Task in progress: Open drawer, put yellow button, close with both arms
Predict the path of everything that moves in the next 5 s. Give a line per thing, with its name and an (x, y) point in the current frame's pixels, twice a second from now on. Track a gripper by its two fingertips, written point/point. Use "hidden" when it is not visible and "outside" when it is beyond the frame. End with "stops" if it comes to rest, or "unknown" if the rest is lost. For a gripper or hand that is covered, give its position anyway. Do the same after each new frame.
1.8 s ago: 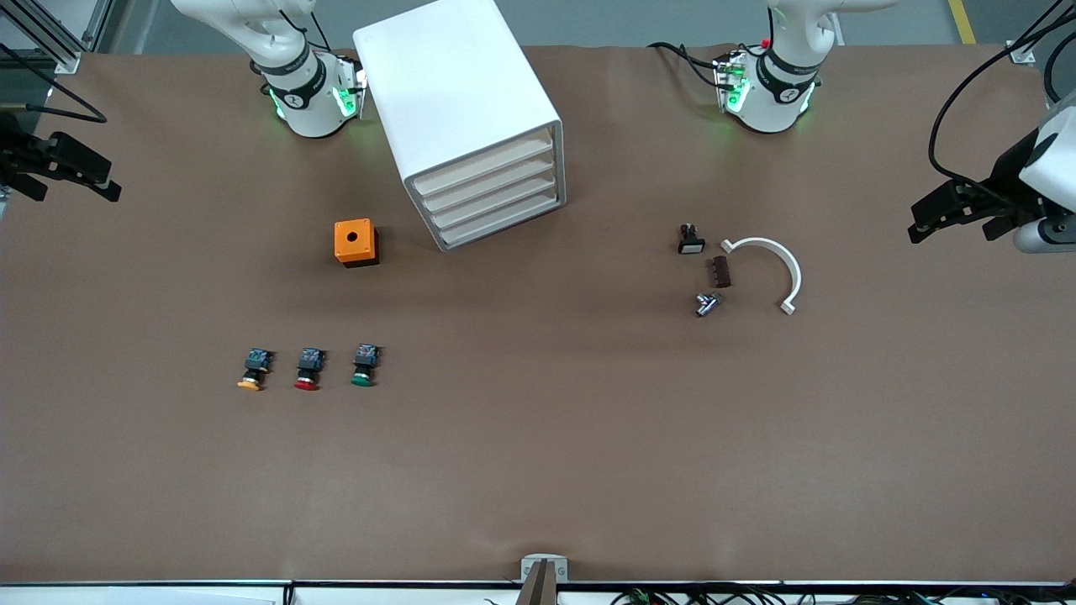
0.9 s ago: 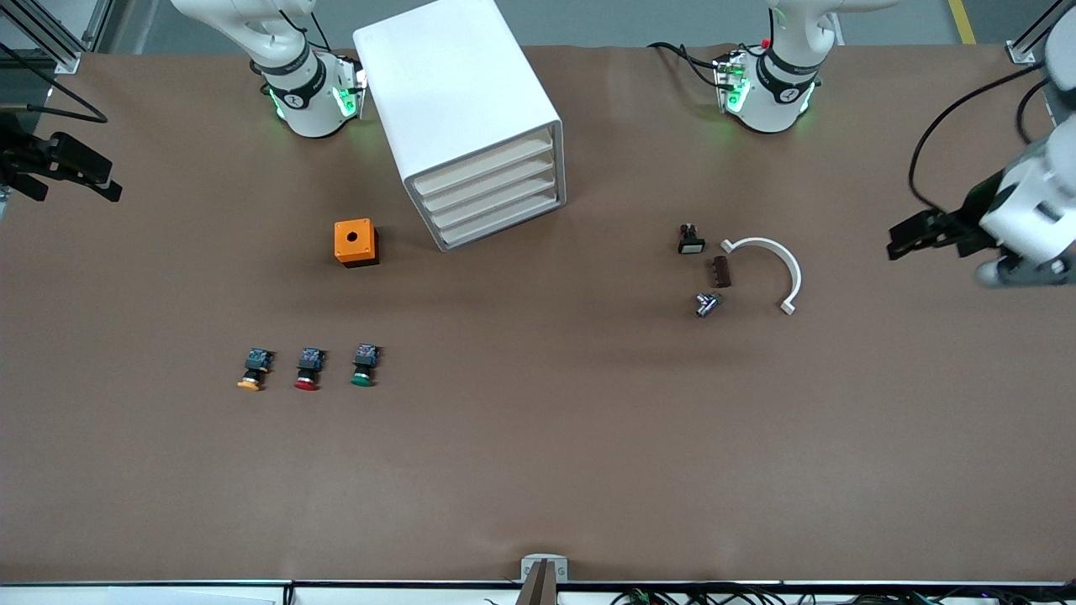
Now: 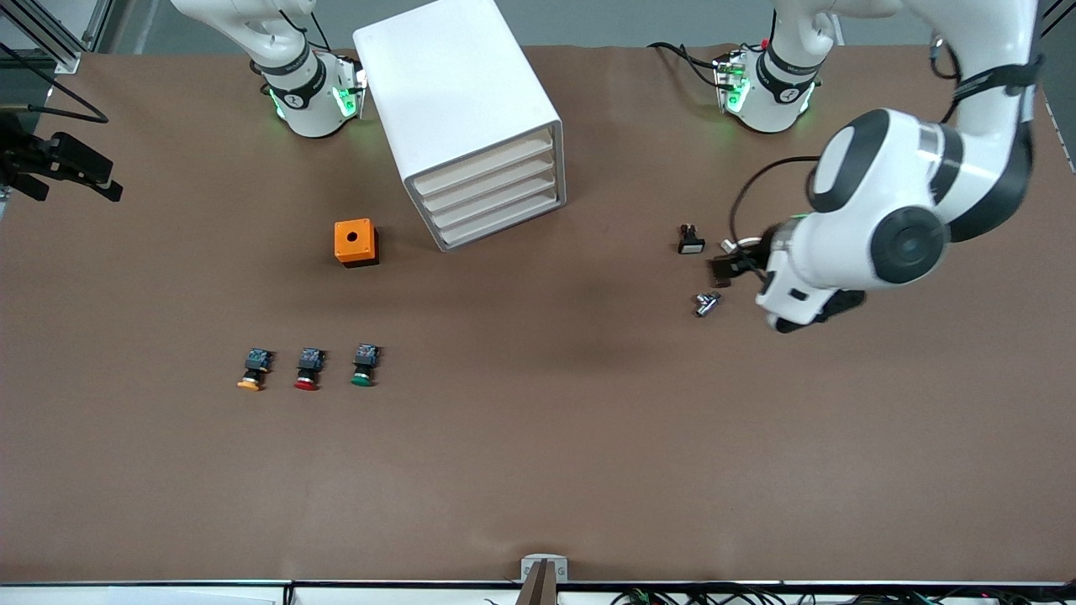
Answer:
white drawer: (461, 102) (461, 102) (461, 102) (461, 102) (461, 102) (461, 102) (461, 102) (472, 128) (494, 168) (495, 180) (494, 181)
robot's left gripper: (719, 261)/(770, 241) (629, 238)/(665, 198) (588, 233)/(600, 191) (553, 206)/(554, 173) (535, 183)/(534, 165) (522, 164)/(522, 147) (518, 150)/(517, 144) (526, 164)/(526, 159) (551, 205)/(551, 201) (561, 220)/(562, 211) (558, 252)/(579, 211)
robot's right gripper: (48, 195)/(117, 195) (49, 194)/(118, 195) (46, 194)/(115, 195) (64, 214)/(130, 215) (63, 249)/(126, 251) (60, 268)/(125, 272) (110, 316)/(167, 319) (170, 346)/(217, 350) (205, 362)/(247, 367) (227, 364)/(268, 369) (236, 364)/(269, 368)

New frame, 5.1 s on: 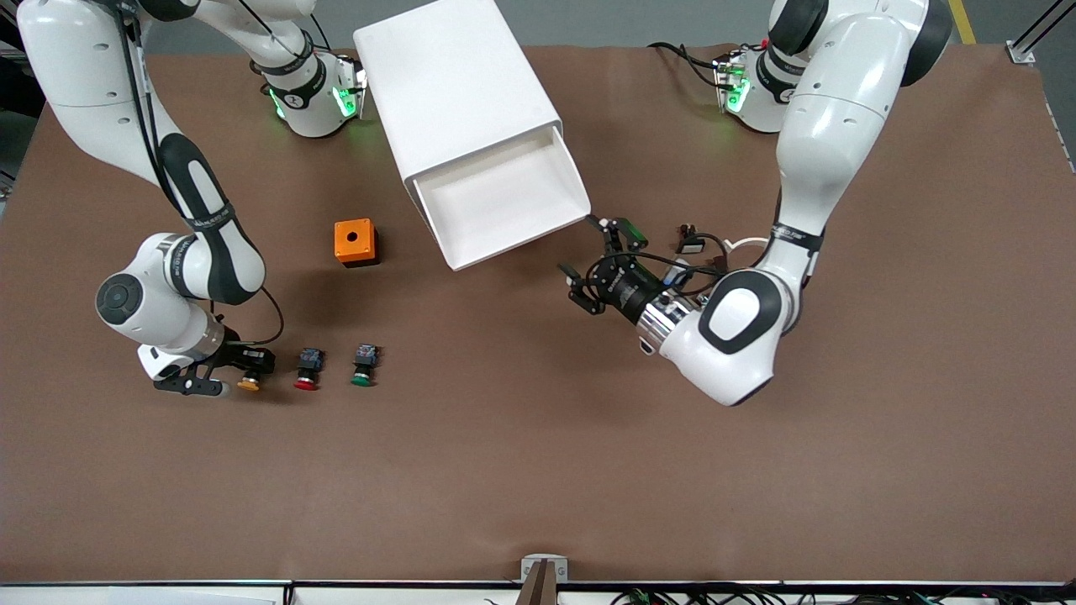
yellow push button: (254, 370) (254, 370) (249, 360) (262, 325) (300, 282) (386, 229) (465, 183) (492, 171) (514, 194) (516, 206) (514, 207)
robot's left gripper: (561, 261)/(586, 218) (596, 309)/(629, 270) (613, 357)/(651, 324) (642, 373)/(684, 341) (636, 368)/(681, 338) (626, 362)/(672, 334) stops
robot's right gripper: (241, 365)/(268, 368) (248, 366)/(266, 368) (245, 356)/(263, 359) (246, 324)/(265, 329) (301, 267)/(319, 277) (396, 218)/(413, 231) (468, 171)/(484, 187) (494, 164)/(508, 179) (513, 186)/(526, 202) (514, 196)/(526, 211) (508, 187)/(533, 221)

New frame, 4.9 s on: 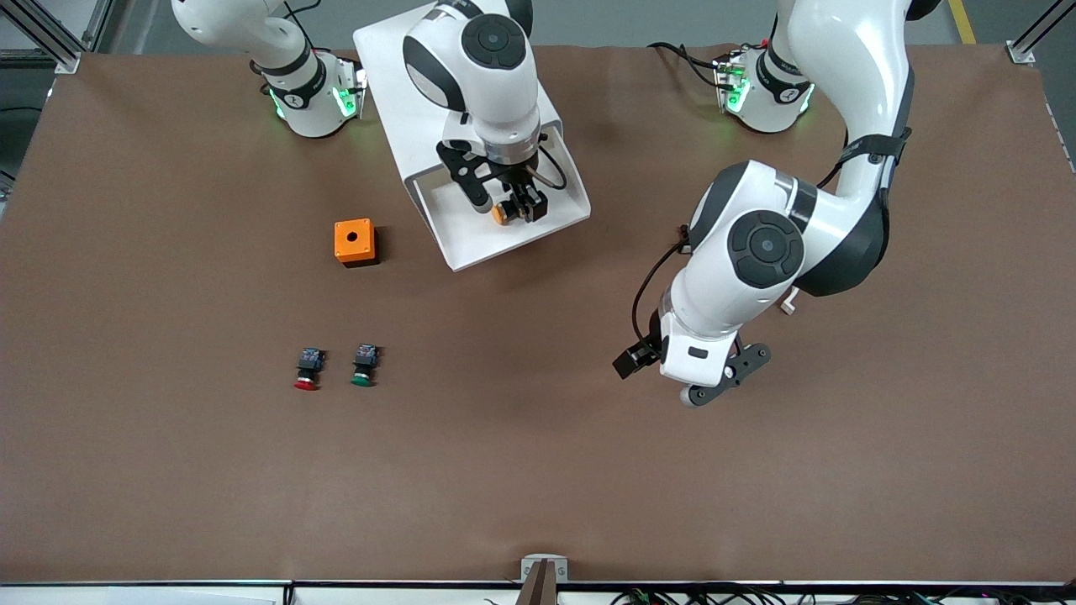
white drawer: (494, 181) (494, 181) (494, 181) (494, 181) (494, 180) (482, 153) (471, 127) (462, 107) stops
robot's left gripper: (627, 369)/(671, 340) (624, 366)/(669, 338) (590, 339)/(636, 316) (542, 301)/(589, 280) (511, 268)/(557, 251) (487, 241)/(533, 224) (467, 212)/(512, 194) (459, 196)/(502, 176) (459, 193)/(501, 173) (479, 224)/(523, 200) (583, 197)/(638, 174)
robot's right gripper: (510, 190)/(530, 218) (490, 196)/(521, 233) (431, 218)/(469, 253) (334, 228)/(383, 257) (244, 236)/(299, 255) (177, 239)/(235, 251) (113, 234)/(174, 236) (71, 232)/(135, 232) (75, 230)/(138, 230) (66, 230)/(131, 230) (46, 210)/(112, 210)

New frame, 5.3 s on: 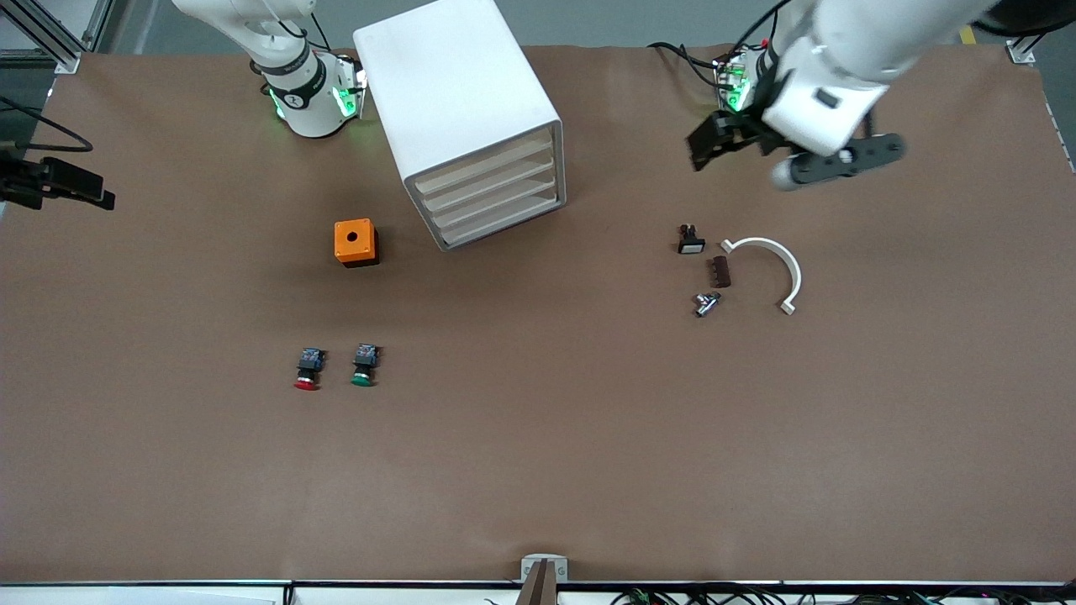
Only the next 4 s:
robot's left gripper: (699, 165)/(761, 151) (838, 176)/(904, 170) (868, 192)/(932, 188) (883, 201)/(946, 200) (885, 204)/(947, 203) (918, 227)/(986, 225) (931, 237)/(1002, 235) (946, 238)/(1018, 234) (940, 241)/(1012, 238)
robot's right gripper: (43, 201)/(110, 202) (27, 181)/(98, 180) (31, 179)/(102, 178) (39, 175)/(108, 174) stops

